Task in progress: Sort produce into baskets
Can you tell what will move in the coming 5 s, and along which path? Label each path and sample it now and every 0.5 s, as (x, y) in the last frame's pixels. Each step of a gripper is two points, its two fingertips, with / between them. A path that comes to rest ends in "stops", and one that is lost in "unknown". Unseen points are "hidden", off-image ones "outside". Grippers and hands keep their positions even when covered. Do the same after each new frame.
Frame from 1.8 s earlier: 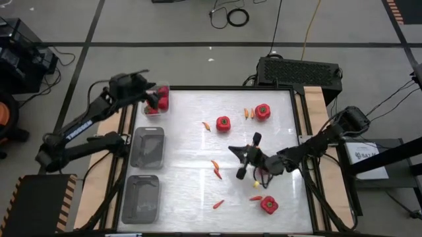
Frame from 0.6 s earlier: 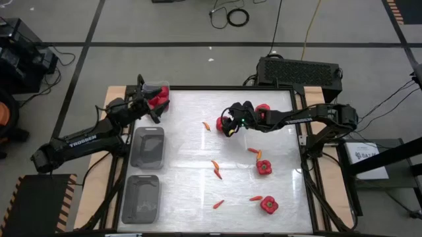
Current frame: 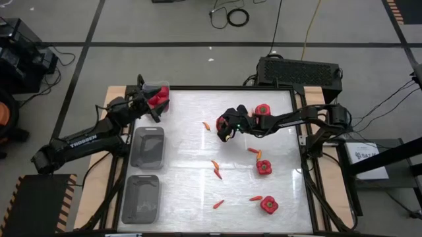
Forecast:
red bell pepper: (224, 124) (222, 124) (208, 122) (170, 133) (157, 137) (154, 139) (154, 148) (154, 158) stops
robot's left gripper: (161, 89)/(169, 100) (161, 89)/(169, 100) (159, 88)/(168, 98) (149, 83)/(161, 90) (148, 83)/(161, 90) (148, 83)/(161, 90) (149, 83)/(161, 90) (149, 85)/(161, 92) (151, 86)/(163, 93) stops
robot's right gripper: (218, 122)/(222, 117) (221, 121)/(221, 120) (205, 120)/(205, 119) (169, 132)/(169, 132) (150, 135)/(150, 134) (153, 131)/(153, 130) (154, 131)/(155, 128) (172, 132)/(173, 127) (221, 134)/(223, 129) (251, 156)/(255, 149) (262, 169)/(269, 161)

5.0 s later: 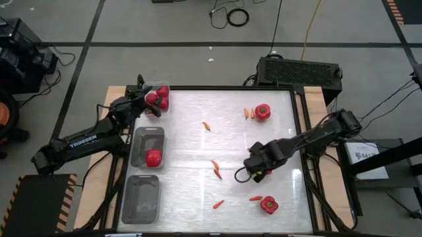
red bell pepper: (264, 167) hidden hidden hidden hidden hidden hidden (208, 148) (166, 136) (154, 139) (150, 140)
robot's right gripper: (262, 169)/(269, 161) (262, 168)/(268, 163) (262, 167)/(265, 165) (262, 166)/(264, 165) (262, 167)/(265, 165) (266, 166)/(267, 165) (259, 164)/(259, 164) (209, 146)/(209, 146) (172, 135)/(172, 135) (153, 136)/(153, 136) (155, 133)/(156, 131)

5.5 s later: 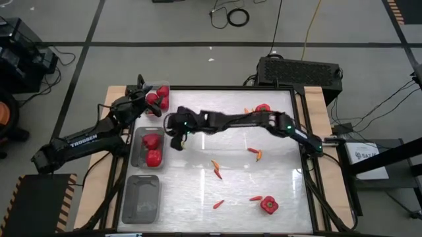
robot's right gripper: (166, 131)/(167, 127) (207, 112)/(208, 110) (235, 97)/(236, 95) (255, 99)/(257, 98) (262, 104)/(264, 104) (259, 106)/(261, 106) (263, 108)/(266, 107) (261, 108)/(266, 106) (260, 110)/(265, 108) stops

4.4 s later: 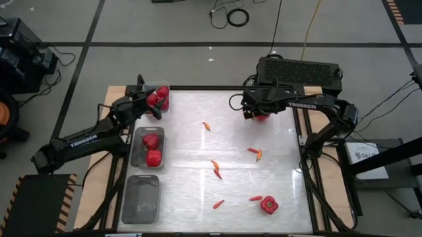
red bell pepper: (262, 112) (261, 111) (260, 111) (259, 111) (258, 111) (258, 111) (247, 111) (200, 121) (175, 133) (154, 146) (138, 157)
robot's right gripper: (259, 111)/(264, 109) (260, 111)/(265, 110) (259, 112)/(264, 110) (258, 109)/(264, 108) (258, 109)/(263, 108) (260, 109)/(261, 108) (247, 110)/(248, 110) (203, 117)/(204, 117) (168, 141)/(169, 140) (148, 150)/(148, 150) (148, 151)/(148, 148)

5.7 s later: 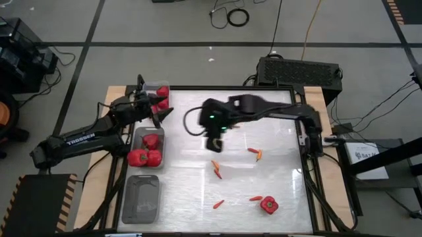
red bell pepper: (269, 205) (269, 205) (269, 205) hidden hidden hidden hidden hidden hidden hidden (161, 149)
red chili pepper: (256, 198) (256, 198) hidden (256, 198) (256, 198) (255, 198) (255, 197) (255, 197) hidden hidden (226, 175)
robot's left gripper: (168, 97)/(173, 108) (186, 118)/(185, 133) (189, 147)/(184, 164) (170, 137)/(173, 153) (154, 112)/(163, 126) (142, 97)/(155, 107) (149, 91)/(160, 101) stops
robot's right gripper: (205, 136)/(206, 132) (238, 160)/(239, 155) (263, 200)/(266, 196) (267, 212)/(273, 204) (269, 212)/(275, 203) (269, 207)/(275, 200) (270, 205)/(273, 202) (266, 199)/(267, 198) (249, 187)/(249, 187) (189, 168)/(189, 168) (164, 146)/(164, 146)

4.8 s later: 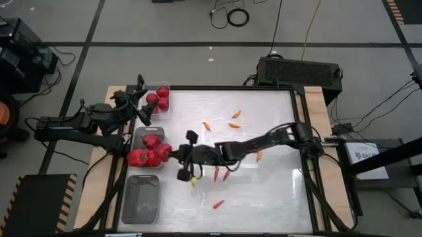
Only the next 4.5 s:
red bell pepper: (162, 152) (159, 145) (156, 138) (156, 138) (156, 136) (156, 136) (156, 136) (156, 136) (156, 136) hidden
robot's left gripper: (148, 90)/(159, 99) (148, 90)/(159, 99) (148, 90)/(159, 99) (166, 118)/(166, 135) (162, 117)/(164, 132) (162, 118)/(164, 133) (165, 118)/(167, 133) (165, 120)/(168, 135) (166, 119)/(170, 133) (190, 137)/(189, 151)
robot's right gripper: (169, 153)/(169, 153) (163, 140)/(163, 140) (162, 138)/(162, 138) (163, 138)/(163, 138) (162, 135)/(162, 135) (161, 137)/(162, 136) (163, 139)/(164, 137) (171, 140)/(174, 133) (220, 149)/(223, 141) (237, 178)/(240, 169)

